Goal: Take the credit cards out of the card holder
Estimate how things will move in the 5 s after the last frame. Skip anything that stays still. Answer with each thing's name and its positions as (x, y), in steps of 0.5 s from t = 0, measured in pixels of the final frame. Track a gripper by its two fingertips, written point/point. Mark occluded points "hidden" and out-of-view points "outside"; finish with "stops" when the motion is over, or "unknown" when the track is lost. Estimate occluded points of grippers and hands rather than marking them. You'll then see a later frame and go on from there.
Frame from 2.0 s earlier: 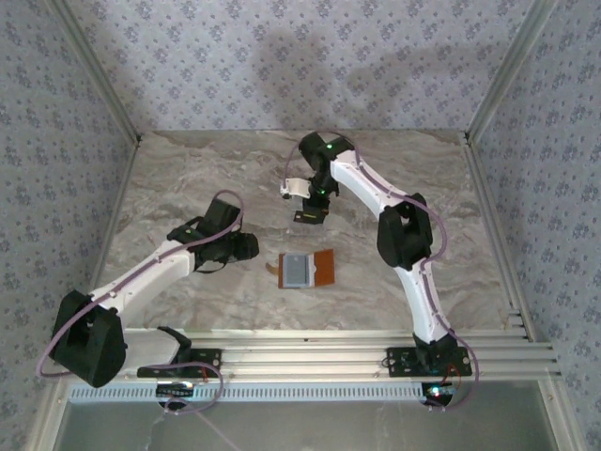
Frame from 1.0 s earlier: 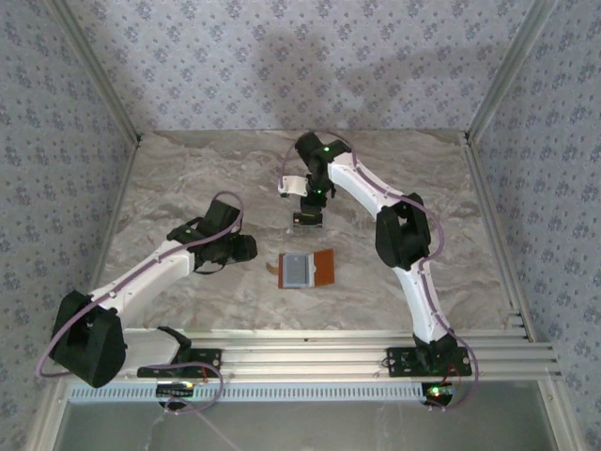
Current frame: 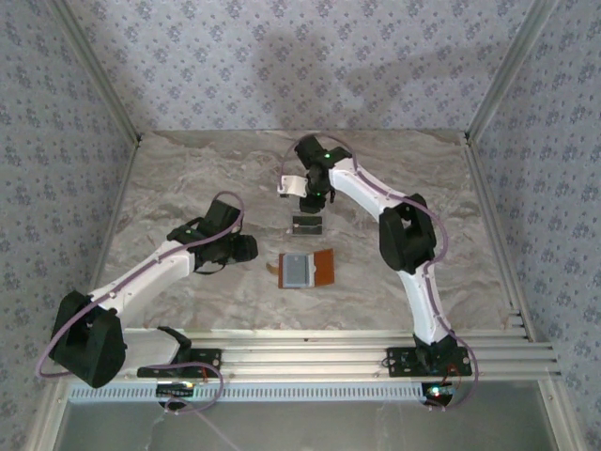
robot's left gripper: (237, 253)/(252, 250) (245, 247)/(261, 244) (244, 240)/(258, 235) (236, 246)/(251, 239) (237, 247)/(252, 240) (238, 248)/(254, 242) (240, 244)/(255, 237) (262, 241)/(278, 237) (279, 248)/(293, 246) (285, 263)/(294, 261) (285, 267)/(291, 266)
robot's right gripper: (306, 208)/(307, 200) (309, 203)/(316, 197) (298, 249)/(306, 249) (281, 267)/(290, 267) (283, 269)/(293, 269) (294, 271)/(307, 269) (305, 269)/(319, 266) (317, 264)/(331, 261) (333, 267)/(345, 265) (332, 262)/(338, 262) (309, 261)/(313, 262)

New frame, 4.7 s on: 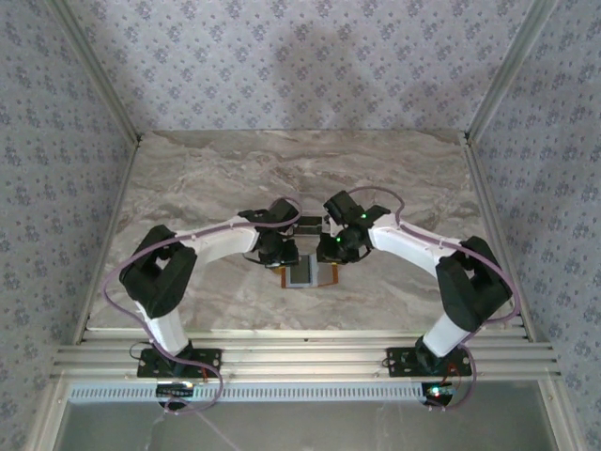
robot's right gripper: (321, 260)/(326, 261) (306, 263)/(311, 264) (304, 264)/(310, 265) (306, 264)/(312, 265) (309, 263)/(315, 264) (314, 261)/(321, 262) (310, 259)/(317, 261) (311, 265)/(317, 267) (308, 265)/(312, 267) (310, 265)/(311, 265) (313, 264)/(317, 265)

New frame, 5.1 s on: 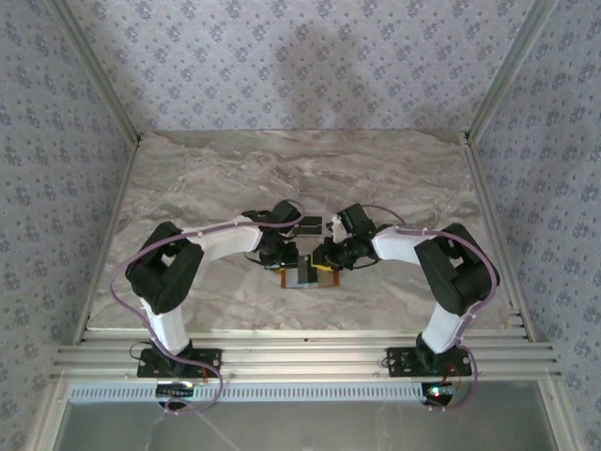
black credit card: (308, 269) (314, 267) (321, 265) (322, 246) (318, 222) (313, 215) (309, 217) (309, 220) stops
robot's left gripper: (286, 268)/(292, 267) (286, 268)/(292, 267) (285, 267)/(291, 267) (279, 260)/(287, 260) (263, 265)/(271, 263) (259, 259)/(266, 257) (251, 260)/(259, 257) (250, 261)/(258, 259) (250, 261)/(258, 258) (250, 260)/(258, 257) (256, 249)/(264, 246)
robot's right gripper: (312, 264)/(316, 265) (316, 264)/(317, 264) (328, 261)/(328, 261) (326, 244)/(326, 244) (319, 214)/(319, 213) (315, 212)/(315, 211) (307, 209)/(307, 208) (308, 219)/(308, 219) (307, 223)/(307, 217) (307, 208)/(308, 199) (311, 222)/(317, 216)

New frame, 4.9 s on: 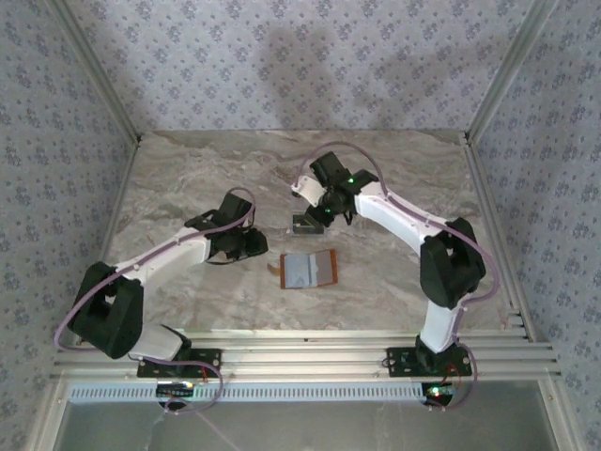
brown card holder: (309, 269) (309, 269) (309, 269) (311, 268) (313, 268) (316, 267) (321, 267) stops
robot's right gripper: (311, 218)/(316, 212) (311, 247)/(318, 246) (290, 264)/(298, 264) (282, 266)/(291, 266) (290, 269)/(299, 269) (296, 268)/(308, 267) (305, 269)/(318, 266) (312, 267)/(317, 266) (311, 267)/(312, 267) (306, 267)/(319, 265) (310, 270)/(319, 268)

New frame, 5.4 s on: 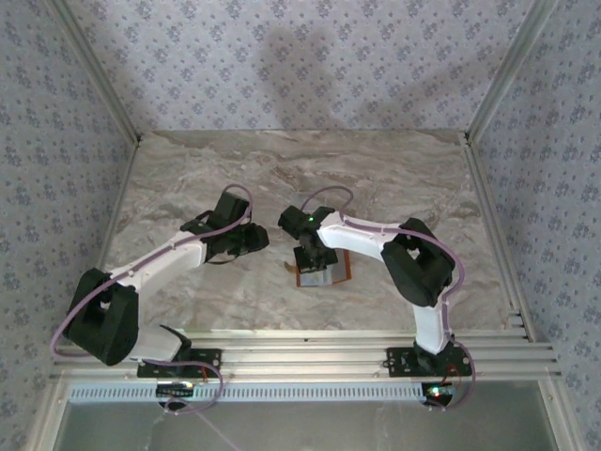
brown card holder: (323, 267) (314, 269) (314, 269) (314, 269) (314, 269) (314, 269) (313, 270) (307, 270) stops
robot's left gripper: (257, 243)/(265, 240) (280, 248)/(287, 246) (287, 262)/(290, 261) (289, 267)/(290, 267) (288, 267)/(288, 267) (287, 267)/(288, 267) (286, 267)/(286, 267) (281, 267)/(282, 267) (287, 263)/(293, 262) (285, 268)/(290, 267) (284, 269)/(289, 268)
robot's right gripper: (315, 269)/(315, 269) (306, 266)/(308, 266) (309, 261)/(314, 262) (298, 263)/(303, 264) (296, 268)/(301, 269) (302, 266)/(314, 267) (313, 268)/(327, 266) (328, 266)/(342, 266) (332, 266)/(343, 266) (313, 259)/(321, 259) (300, 262)/(305, 264)

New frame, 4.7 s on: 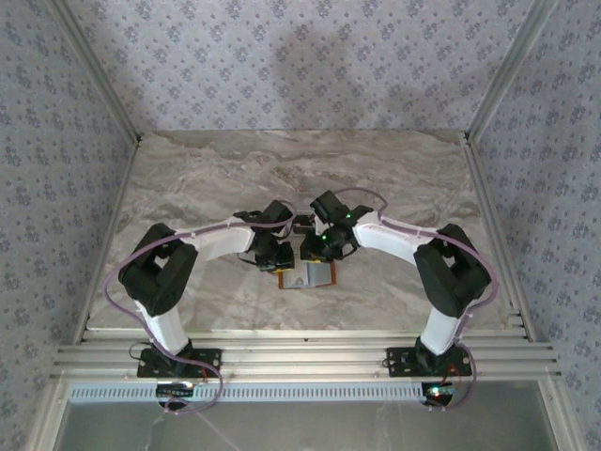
robot's right gripper: (304, 258)/(310, 259) (301, 264)/(306, 265) (304, 265)/(309, 266) (308, 261)/(313, 262) (311, 263)/(316, 265) (309, 265)/(314, 266) (306, 266)/(310, 268) (306, 267)/(309, 268) (312, 264)/(313, 265) (313, 263)/(315, 265) (318, 262)/(318, 262)

